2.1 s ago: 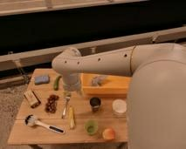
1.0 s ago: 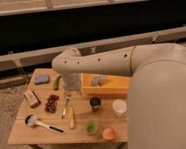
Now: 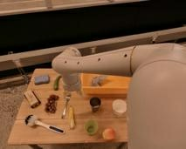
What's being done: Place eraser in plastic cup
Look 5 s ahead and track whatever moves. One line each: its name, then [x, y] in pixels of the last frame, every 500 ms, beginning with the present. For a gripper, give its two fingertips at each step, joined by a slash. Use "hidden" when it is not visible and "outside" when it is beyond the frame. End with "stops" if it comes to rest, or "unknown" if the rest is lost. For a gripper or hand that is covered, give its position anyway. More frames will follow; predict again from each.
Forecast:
rectangular board eraser: [32, 99] [32, 99] [32, 99] [32, 99] [32, 99] [32, 99] [32, 99] [32, 100] [32, 99] [33, 98] [40, 99]
robot's right gripper: [65, 98]/[84, 96] [64, 99]/[82, 96] [43, 98]/[62, 94] [22, 101]/[41, 95] [17, 105]/[34, 96] [21, 99]/[36, 91] [21, 99]/[36, 91] [21, 102]/[35, 93] [26, 100]/[33, 96] [29, 95]/[30, 95] [36, 93]/[38, 92]

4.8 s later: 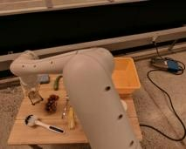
rectangular board eraser: [35, 97] [47, 102] [62, 108] [72, 111] [79, 113] [85, 116] [85, 118] [86, 120] [89, 123] [91, 127] [92, 129]
robot's right gripper: [32, 93]/[33, 92] [44, 96]/[46, 95] [59, 102]/[60, 101] [70, 105]/[71, 104] [78, 107]/[80, 106] [82, 108]/[84, 108] [82, 109]/[83, 108] [84, 112]/[85, 111] [86, 115]/[87, 114] [88, 118]/[90, 118] [84, 124]/[94, 119]

